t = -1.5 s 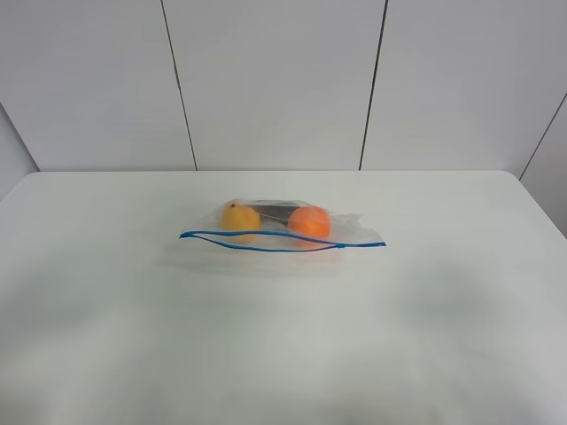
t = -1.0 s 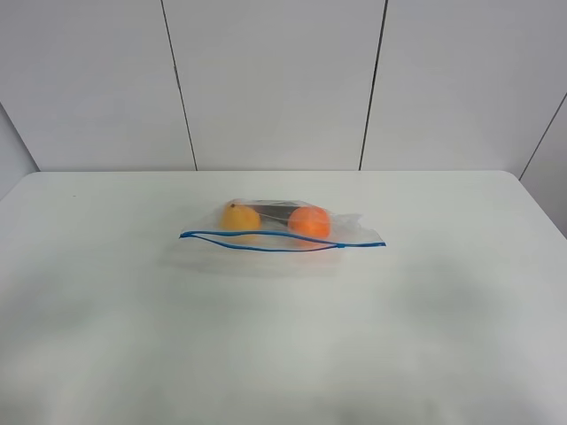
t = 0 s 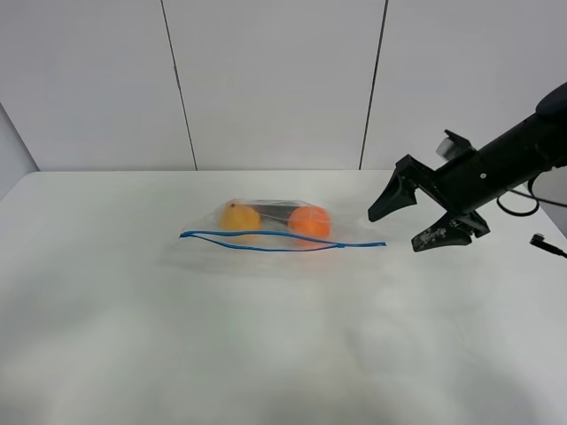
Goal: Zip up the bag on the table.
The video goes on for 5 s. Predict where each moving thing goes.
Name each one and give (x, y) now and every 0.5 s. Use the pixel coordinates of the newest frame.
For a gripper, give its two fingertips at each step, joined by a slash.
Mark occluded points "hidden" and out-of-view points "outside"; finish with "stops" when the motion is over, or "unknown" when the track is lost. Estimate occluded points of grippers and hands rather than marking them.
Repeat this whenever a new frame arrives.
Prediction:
left gripper: outside outside outside outside outside outside outside outside outside (0, 128)/(15, 201) (115, 123)/(138, 191)
right gripper: (370, 219)/(414, 248) (364, 229)/(391, 252) (358, 240)/(368, 256) (359, 240)/(367, 253) (361, 241)/(366, 250) (361, 242)/(364, 247) (355, 223)/(358, 229) (351, 224)/(354, 230) stops

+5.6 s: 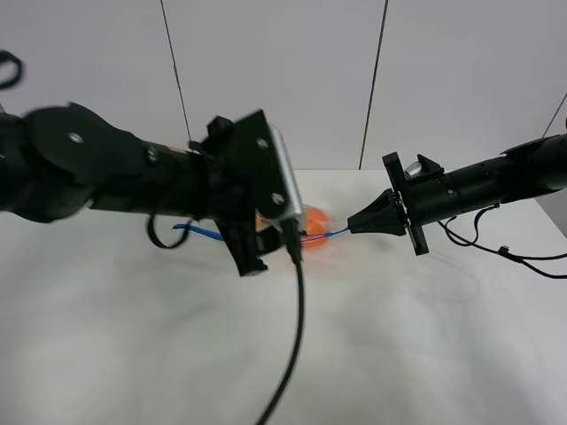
clear zip bag with blue zipper and fruit inside: (273, 224) (273, 224) (273, 224) (272, 224) (272, 222) (275, 220) stops
left gripper: (287, 182)/(304, 234) (324, 220)/(333, 256) (329, 230)/(333, 243) (327, 231)/(328, 235) (312, 228)/(313, 231) (279, 220)/(281, 224) (218, 204)/(220, 208) (198, 201)/(201, 209) (170, 196)/(178, 216) (134, 204)/(151, 215) (87, 217)/(129, 214)

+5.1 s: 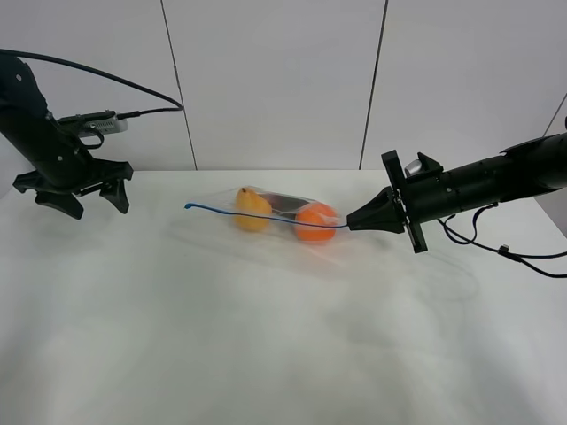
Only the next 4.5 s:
left gripper: (80, 219)/(125, 213) (58, 251)/(119, 243) outside outside outside outside outside outside outside outside
right gripper: (346, 221)/(350, 228) (346, 221)/(350, 228) (346, 222)/(350, 229) (346, 222)/(350, 229) (347, 226)/(355, 241) (393, 228)/(431, 236) (444, 232)/(510, 231) (470, 257)/(536, 255) (515, 321)/(565, 319) outside

